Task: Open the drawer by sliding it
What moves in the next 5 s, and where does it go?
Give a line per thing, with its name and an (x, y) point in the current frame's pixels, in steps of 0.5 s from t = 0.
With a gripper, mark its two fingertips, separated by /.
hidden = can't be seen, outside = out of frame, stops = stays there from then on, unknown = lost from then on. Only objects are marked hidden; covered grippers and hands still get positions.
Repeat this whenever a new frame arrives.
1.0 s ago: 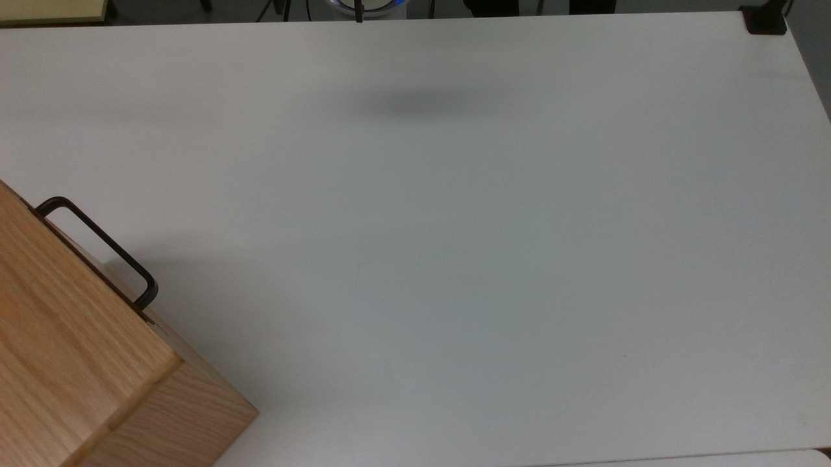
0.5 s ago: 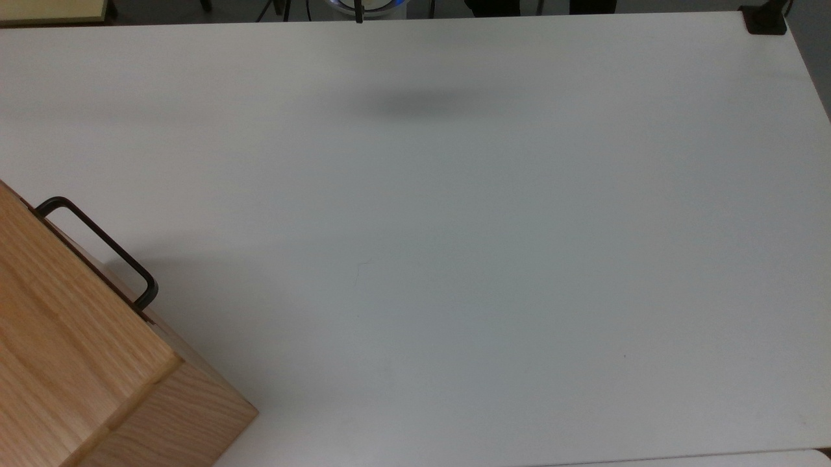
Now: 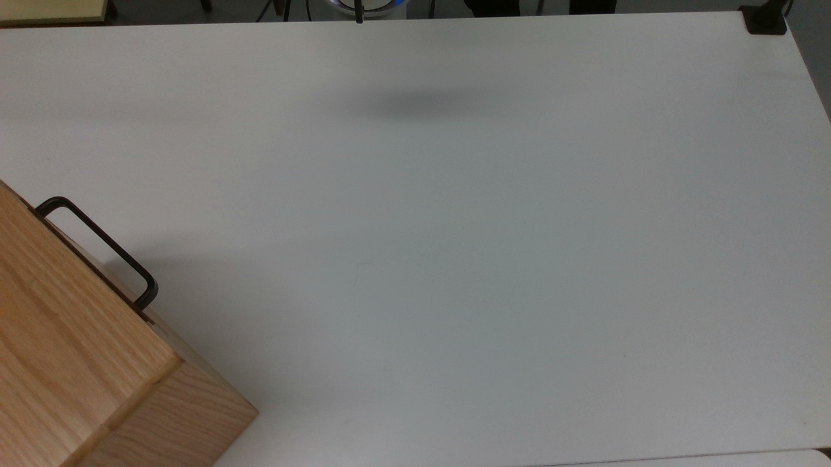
gripper: (285, 15)/(357, 21) (284, 46)/(357, 40) (251, 105)/(324, 93) (179, 154)/(254, 148) (130, 199)/(205, 197) (118, 216)/(187, 213) (103, 224)/(174, 223) (93, 244)/(155, 242) (77, 244)/(117, 242) (98, 249)/(110, 248) (98, 249)/(110, 248)

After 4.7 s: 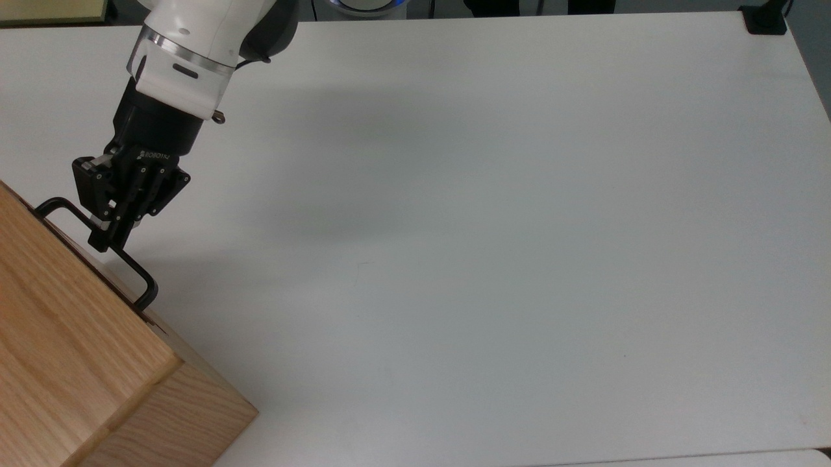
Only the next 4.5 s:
wooden drawer with black handle: (49, 317) (51, 317) (53, 315) (72, 301) (113, 267) (147, 241) (160, 229) stops
gripper: (97, 249)/(110, 248) (98, 249)/(111, 248) (101, 249)/(114, 248) (122, 233)/(134, 233) (167, 199)/(177, 198) (211, 172)/(221, 172) (221, 171)/(232, 171) (244, 164)/(296, 167) (313, 129)/(378, 129) (335, 45)/(409, 42)

